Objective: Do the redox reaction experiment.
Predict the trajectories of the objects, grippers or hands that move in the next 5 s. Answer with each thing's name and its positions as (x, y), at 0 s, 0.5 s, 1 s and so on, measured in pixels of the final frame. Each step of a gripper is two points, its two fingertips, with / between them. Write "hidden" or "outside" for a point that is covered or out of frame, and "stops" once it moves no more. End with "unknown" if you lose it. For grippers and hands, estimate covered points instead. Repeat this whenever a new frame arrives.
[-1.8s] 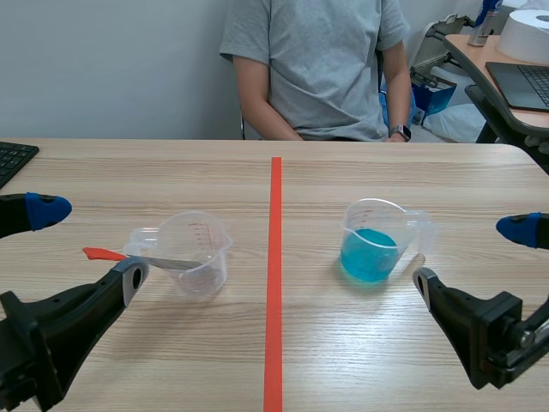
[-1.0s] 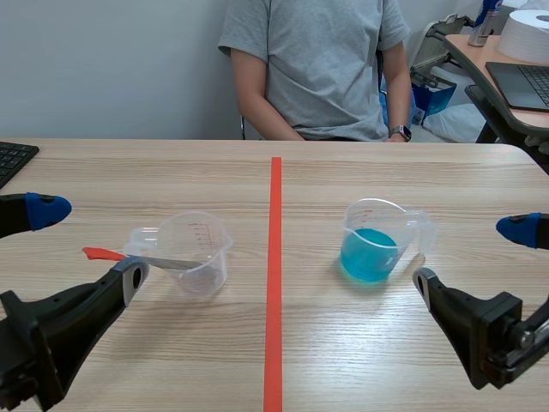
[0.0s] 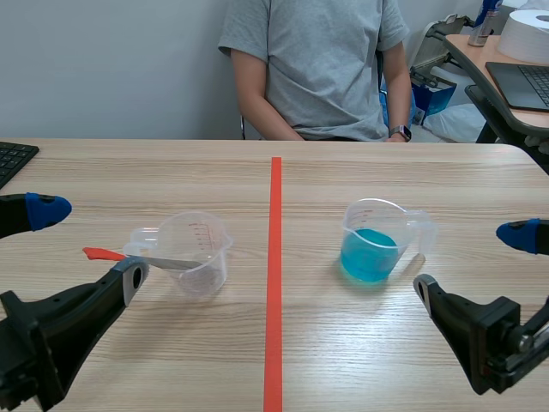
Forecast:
metal strip with red tab: (154, 261) (154, 261) (154, 261) (154, 261) (154, 261) hidden hidden hidden hidden hidden (208, 127)
robot's left gripper: (61, 209)/(131, 256) outside/(26, 320) outside outside outside outside outside outside outside outside outside
robot's right gripper: (423, 284)/(498, 237) (423, 284)/(498, 237) (404, 244)/(477, 185) (268, 236)/(328, 151) (161, 288)/(217, 195) (108, 278)/(165, 193) (108, 255)/(147, 199) (118, 228)/(126, 217) (130, 195)/(132, 193) (129, 158)/(131, 156) (169, 48)/(171, 46)

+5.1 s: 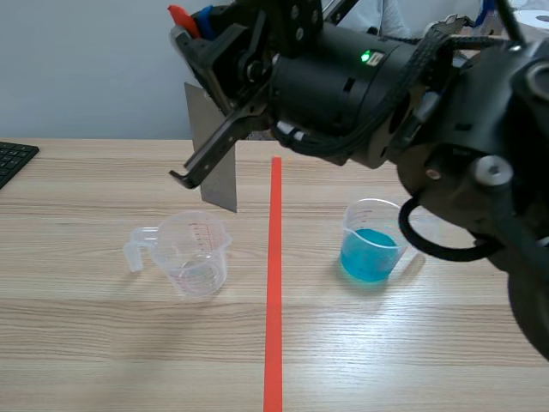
metal strip with red tab: (208, 127) (298, 113) (371, 100) (407, 129) (405, 131) (404, 134) stops
robot's left gripper: outside outside outside outside outside outside outside outside outside (116, 265)/(116, 265) (262, 244)/(262, 244)
robot's right gripper: (184, 38)/(186, 35) (284, 21)/(286, 19) (356, 7)/(358, 5) (400, 51)/(401, 49) (403, 65)/(405, 62) (403, 60)/(404, 58) stops

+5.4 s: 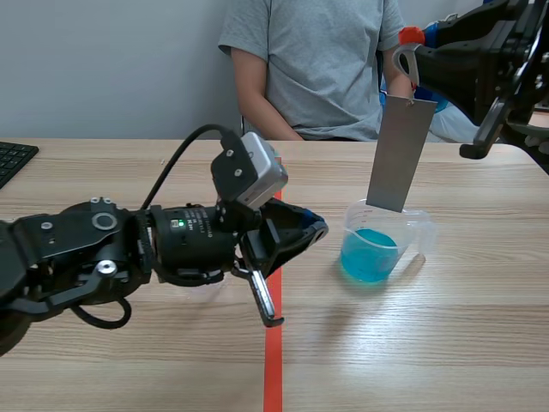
metal strip with red tab: (401, 136) (401, 135) (401, 135) (401, 135) (401, 135) (401, 135) (400, 134) (400, 133) (398, 137) (395, 143) (393, 149)
robot's left gripper: (316, 222)/(316, 222) (369, 205)/(369, 205) (341, 198)/(341, 198) (342, 197)/(342, 197) (359, 189)/(359, 189) (359, 189)/(359, 189) (320, 196)/(320, 196) (135, 199)/(135, 199) outside outside outside
robot's right gripper: (403, 59)/(404, 57) (403, 58)/(404, 56) (403, 58)/(404, 56) (402, 57)/(404, 55) (402, 57)/(404, 55) (402, 57)/(404, 55) (402, 56)/(404, 54) (402, 56)/(404, 54) (402, 56)/(404, 54) (402, 56)/(404, 54) (394, 67)/(396, 65)

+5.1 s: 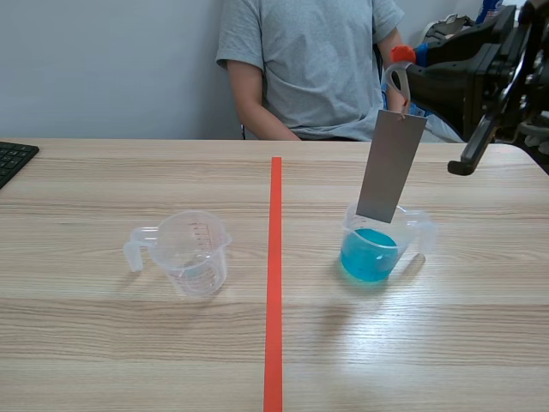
metal strip with red tab: (392, 150) (393, 180) (394, 205) (389, 208) (389, 208) (390, 200) (391, 187) (389, 173) (401, 138) (409, 108) (410, 103)
robot's right gripper: (395, 77)/(396, 75) (400, 114)/(402, 112) (396, 150)/(397, 149) (390, 155)/(391, 154) (390, 155)/(391, 154) (390, 155)/(391, 154) (399, 149)/(400, 147) (386, 116)/(387, 114) (404, 62)/(406, 60) (418, 7)/(419, 5) (417, 7)/(419, 5)

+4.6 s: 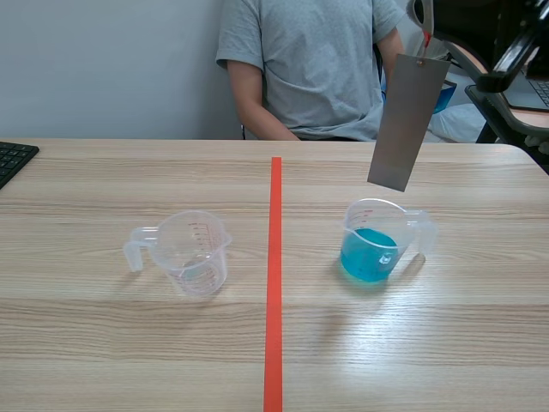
robot's left gripper: outside outside outside (37, 287)/(37, 287) (185, 233)/(185, 233) (268, 214)/(268, 214) (317, 186)/(317, 186) (356, 167)/(356, 167) (356, 167)/(356, 167) (356, 167)/(356, 167) (309, 157)/(309, 157)

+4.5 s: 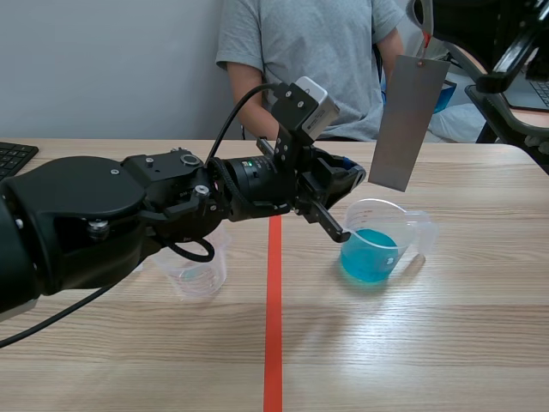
metal strip with red tab: (410, 103) (410, 103) (410, 103) (406, 119) (399, 145) (391, 171) (387, 192) (383, 209) stops
robot's left gripper: (356, 167)/(356, 167) (309, 157)/(309, 157) (102, 209)/(102, 209) outside outside outside outside outside outside stops
robot's right gripper: (417, 7)/(419, 5) (417, 7)/(419, 6) (417, 7)/(419, 5) (411, 16)/(412, 14) (404, 72)/(406, 71) (391, 107)/(392, 105) (384, 144)/(385, 143) (376, 162)/(377, 160) stops

